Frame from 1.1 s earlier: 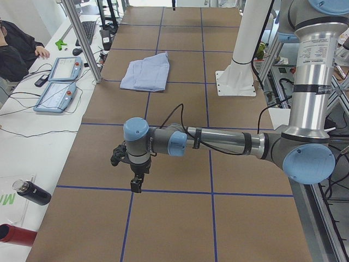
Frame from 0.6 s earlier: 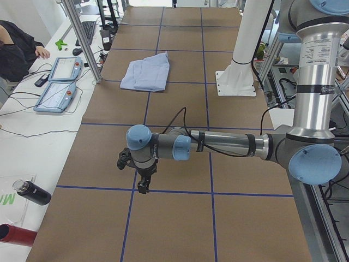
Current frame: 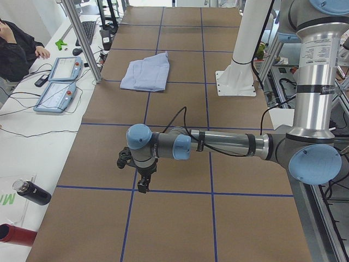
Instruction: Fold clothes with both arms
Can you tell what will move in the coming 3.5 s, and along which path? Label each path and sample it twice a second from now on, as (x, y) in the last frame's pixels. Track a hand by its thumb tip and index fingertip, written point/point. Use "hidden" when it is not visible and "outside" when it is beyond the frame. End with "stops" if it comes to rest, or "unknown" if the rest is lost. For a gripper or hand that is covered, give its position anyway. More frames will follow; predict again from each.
human hand on the right: (37, 56)/(44, 58) (38, 57)/(44, 58) (39, 57)/(46, 58) (51, 59)/(59, 57) (55, 59)/(64, 57) stops

